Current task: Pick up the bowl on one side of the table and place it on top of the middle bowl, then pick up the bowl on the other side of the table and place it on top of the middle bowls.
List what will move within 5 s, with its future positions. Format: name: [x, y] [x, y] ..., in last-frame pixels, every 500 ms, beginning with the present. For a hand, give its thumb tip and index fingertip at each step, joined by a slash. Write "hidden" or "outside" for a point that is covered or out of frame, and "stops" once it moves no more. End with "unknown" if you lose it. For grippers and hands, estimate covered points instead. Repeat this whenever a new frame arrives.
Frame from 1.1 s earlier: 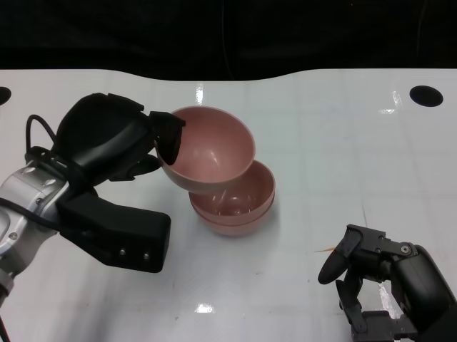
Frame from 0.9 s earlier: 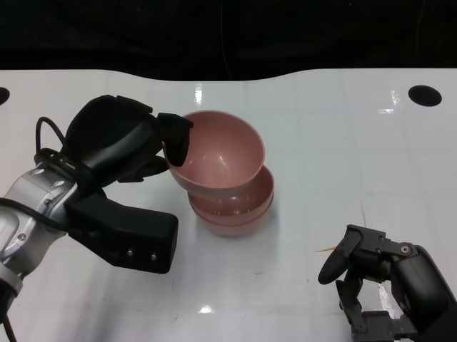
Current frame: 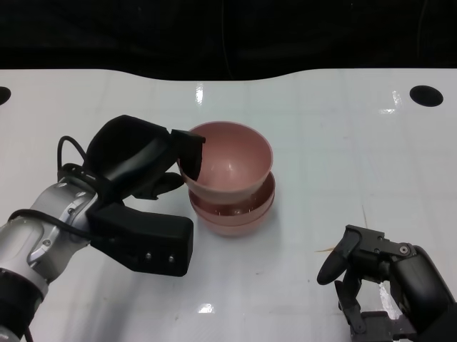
pink bowl: [225, 164] [228, 175] [227, 181] stops
hand on the left: [183, 178]/[193, 179] [186, 189]/[195, 190] [189, 201]/[202, 192] [193, 201]/[207, 192] [192, 207]/[214, 187] [185, 214]/[221, 165] [179, 214]/[214, 143] [170, 212]/[194, 147] [159, 221]/[178, 180] [148, 258]/[166, 227] [145, 286]/[158, 246]

